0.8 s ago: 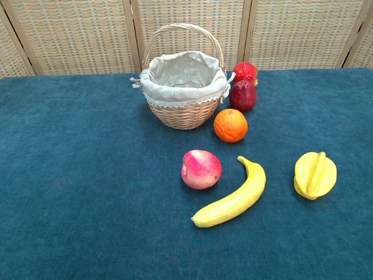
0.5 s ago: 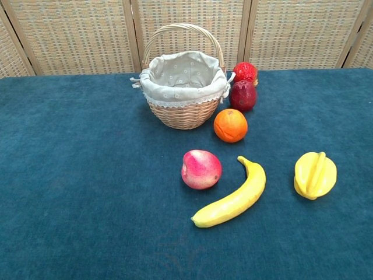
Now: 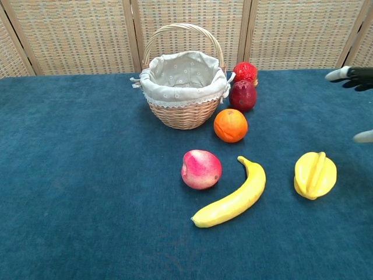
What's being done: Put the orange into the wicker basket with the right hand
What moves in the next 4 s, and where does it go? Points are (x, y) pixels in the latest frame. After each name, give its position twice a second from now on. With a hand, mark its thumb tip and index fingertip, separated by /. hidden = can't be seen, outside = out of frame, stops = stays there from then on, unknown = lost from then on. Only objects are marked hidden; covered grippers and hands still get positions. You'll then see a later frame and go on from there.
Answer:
orange: (230, 125) (230, 125) (228, 124) (232, 121) (226, 85) (196, 61) (186, 78) (186, 93) (181, 87)
right robot hand: (354, 139)/(326, 78) (278, 142)/(267, 104) (250, 138)/(247, 107) (234, 133)/(235, 107) (230, 99)/(227, 68) (198, 75)/(200, 46) (188, 70)/(191, 45) (219, 72)/(214, 46) (259, 80)/(247, 48)

